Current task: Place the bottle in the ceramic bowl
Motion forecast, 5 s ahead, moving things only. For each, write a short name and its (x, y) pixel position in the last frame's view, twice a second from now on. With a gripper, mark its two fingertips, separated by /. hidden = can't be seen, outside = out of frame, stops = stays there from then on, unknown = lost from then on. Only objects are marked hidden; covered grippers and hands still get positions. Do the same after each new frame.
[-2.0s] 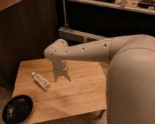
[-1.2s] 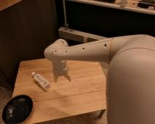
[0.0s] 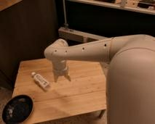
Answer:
robot's right gripper: (54, 81)/(69, 79) (54, 81)/(69, 79) (54, 81)/(69, 79) (54, 81)/(69, 79) (54, 81)/(69, 79) (51, 84)/(64, 76) (50, 83)/(62, 74) (46, 75)/(59, 67) (39, 74)/(51, 67) (33, 76)/(44, 68) (31, 80)/(42, 72)

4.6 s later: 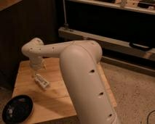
white plastic bottle: (41, 81) (41, 81) (41, 81) (40, 81) (40, 81) (40, 80) (40, 79) (34, 79) (22, 85) (12, 94) (12, 98)
robot's right gripper: (32, 77)/(44, 69) (31, 81)/(43, 73) (31, 83)/(42, 75) (31, 85)/(41, 76) (32, 86)/(42, 77) (34, 85)/(43, 78) (38, 82)/(39, 81) (35, 78)/(36, 77) (21, 84)/(22, 83) (7, 91)/(8, 90) (9, 96)/(10, 95)

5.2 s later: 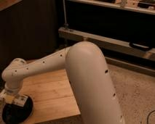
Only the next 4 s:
white plastic bottle: (14, 99) (13, 100) (14, 101) (13, 110) (15, 111) (15, 110) (16, 109) (16, 107) (16, 109)
robot's right gripper: (10, 97)/(10, 96) (7, 103)/(12, 94) (6, 109)/(15, 91) stops

